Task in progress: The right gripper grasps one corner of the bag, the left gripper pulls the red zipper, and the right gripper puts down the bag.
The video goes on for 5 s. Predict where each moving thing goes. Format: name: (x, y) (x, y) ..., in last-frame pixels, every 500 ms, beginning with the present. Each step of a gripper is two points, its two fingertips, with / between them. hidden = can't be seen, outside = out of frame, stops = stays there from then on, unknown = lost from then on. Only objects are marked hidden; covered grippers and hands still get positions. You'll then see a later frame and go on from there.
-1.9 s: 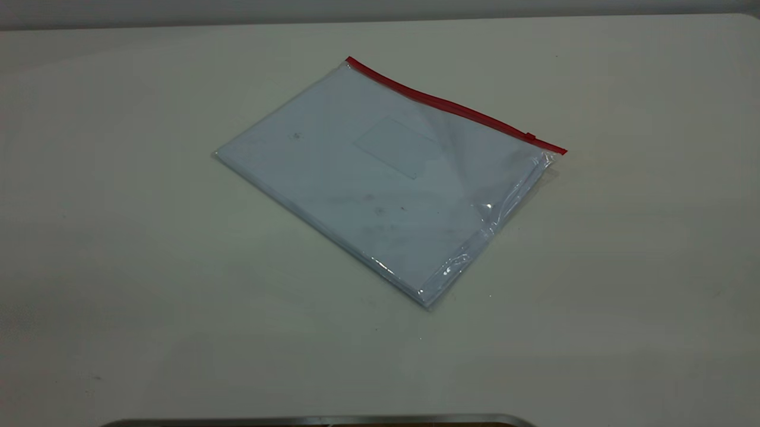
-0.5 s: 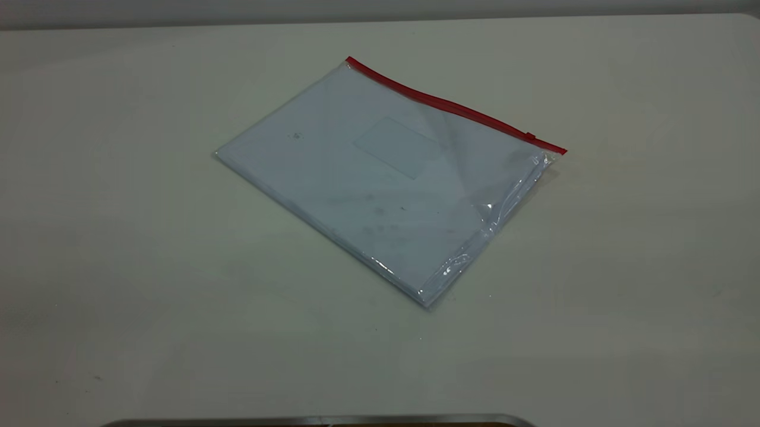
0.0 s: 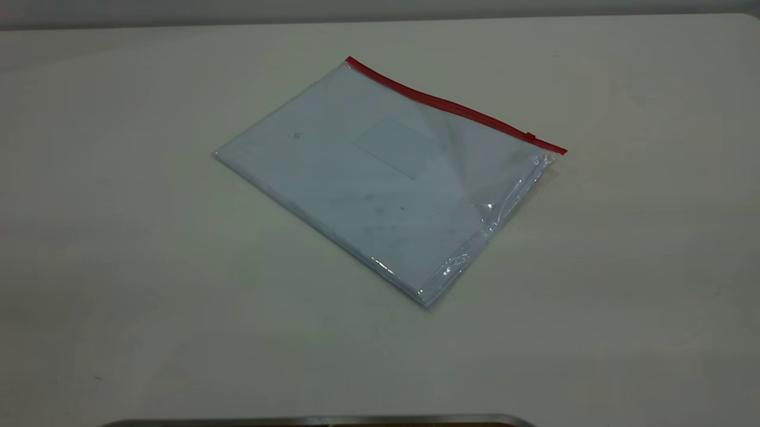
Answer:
clear plastic bag with red zipper: (393, 176) (393, 176) (393, 176) (393, 176) (393, 176) (393, 176) (391, 173) (371, 166) (318, 173) (273, 195) (254, 183)
robot's left gripper: outside outside outside outside (140, 17)/(190, 24) (171, 12)/(216, 14) (172, 9)/(217, 11) (207, 30)/(237, 41) (286, 24)/(294, 47) (296, 24)/(302, 48) (324, 22)/(327, 50)
robot's right gripper: outside outside (739, 20)/outside (583, 96)/(619, 107) (540, 152)/(570, 163) (530, 166)/(558, 174) (515, 153)/(533, 160) (495, 126)/(496, 126) (414, 110)/(414, 109) (376, 109)/(376, 108) (354, 89)/(354, 88)

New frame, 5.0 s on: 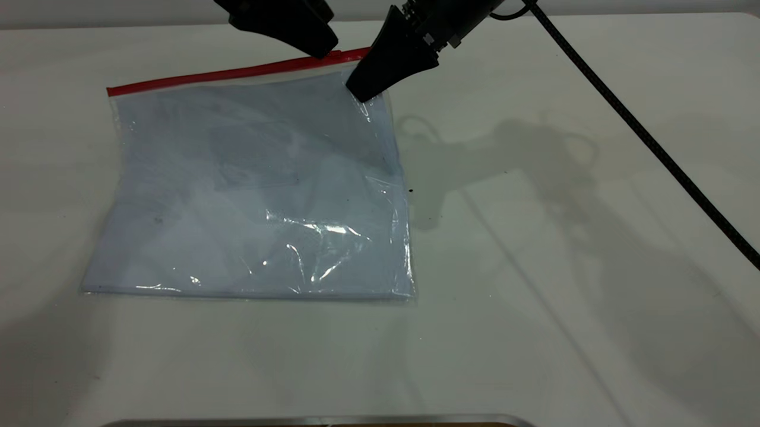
clear plastic bag with red zipper: (254, 183) (254, 183) (256, 185) (269, 180) (289, 169) (392, 160) (449, 154) (461, 187) stops
robot's left gripper: (324, 22)/(327, 50) (337, 36)/(341, 54) (338, 45)/(340, 53) (343, 54)/(345, 63) (345, 53)/(345, 56) (295, 68)/(296, 71) (272, 80)/(273, 83) (259, 50)/(276, 67) outside outside outside
robot's right gripper: (354, 89)/(354, 88) (353, 88)/(353, 87) (353, 88)/(353, 87) (355, 91)/(355, 91) (373, 80)/(373, 79) (508, 32)/(508, 32) (569, 33)/(569, 33) (579, 13)/(590, 14) outside outside outside

